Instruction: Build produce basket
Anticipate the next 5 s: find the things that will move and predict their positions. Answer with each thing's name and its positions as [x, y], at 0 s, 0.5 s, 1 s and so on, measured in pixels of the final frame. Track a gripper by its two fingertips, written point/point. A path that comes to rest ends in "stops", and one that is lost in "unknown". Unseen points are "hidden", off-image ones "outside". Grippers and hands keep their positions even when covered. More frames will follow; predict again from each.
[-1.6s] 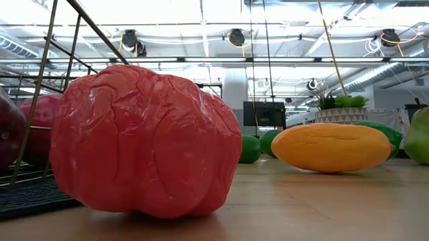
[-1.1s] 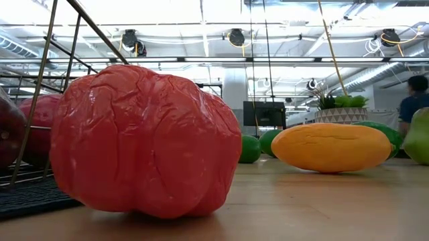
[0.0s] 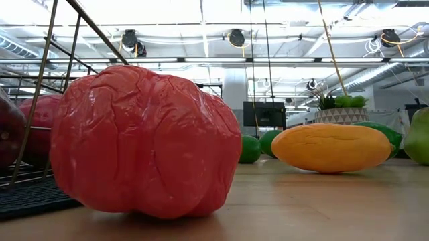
smooth red fruit: hidden hidden hidden [12, 0] [0, 0] hidden hidden hidden hidden hidden hidden
robot's right gripper: outside outside outside outside outside outside outside outside outside outside/[263, 4] outside/[279, 43]

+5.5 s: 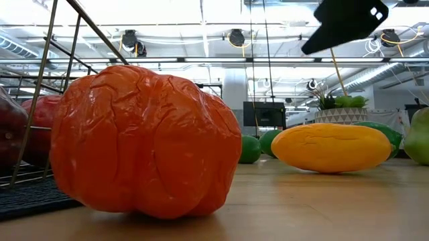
yellow mango: [332, 148] [332, 148] [332, 148] [332, 148] [325, 148] [314, 118] [304, 69] [294, 20] hidden hidden hidden
robot's right gripper: [315, 21]/[306, 53] [320, 34]/[311, 60] [318, 39]/[313, 64] [342, 95]/[334, 106] [347, 129]/[342, 131] [343, 146]/[338, 146] [344, 139]/[336, 143] [305, 28]/[299, 58] outside outside outside

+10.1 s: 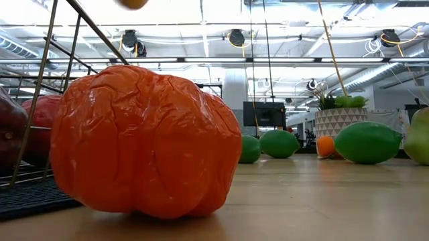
yellow mango: [131, 0] [97, 12] [62, 25] [28, 37] [33, 71] [24, 90] [23, 97] [37, 107] stops
robot's left gripper: outside [77, 14]/outside [47, 25]/outside [63, 38]/[37, 19] [67, 63]/[47, 54] [51, 85]/[24, 74] [62, 49]/[20, 19] [77, 10]/outside outside outside outside
robot's right gripper: outside outside outside outside outside outside outside outside outside [303, 17]/[308, 48] [338, 76]/[348, 86]

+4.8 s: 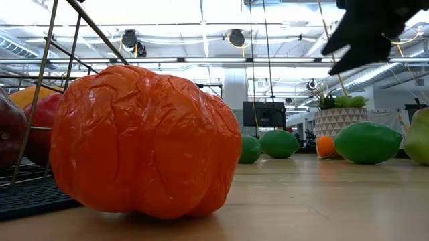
green pear: [428, 137] [428, 137] [428, 137] [428, 137] [428, 137] [424, 137] [384, 119] [322, 62] [277, 10] [265, 0] [271, 0]
large green lime: [368, 143] [368, 143] [368, 143] [368, 143] [368, 143] [365, 143] [334, 143] [294, 143] [277, 142] [282, 142] [279, 142]
robot's left gripper: outside outside [95, 2]/outside [96, 2]/outside [96, 2]/outside [95, 2]/outside [95, 2]/outside outside outside stops
robot's right gripper: [322, 56]/[331, 74] [372, 98]/[389, 100] [404, 109]/[428, 105] [418, 120]/outside [423, 118]/outside [422, 118]/outside [377, 97]/[383, 101] [318, 34]/[318, 47] outside outside outside

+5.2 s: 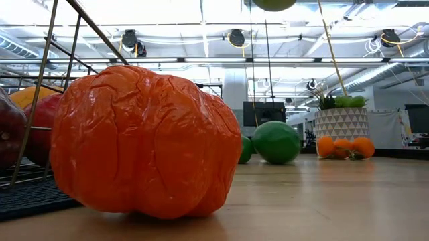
green pear: [275, 0] hidden hidden hidden hidden hidden hidden hidden hidden [216, 30] [213, 35]
robot's left gripper: outside outside outside outside outside outside outside outside outside outside [214, 11]/outside
robot's right gripper: outside outside outside outside outside outside outside outside outside outside/[242, 7] [232, 19]/[231, 24]

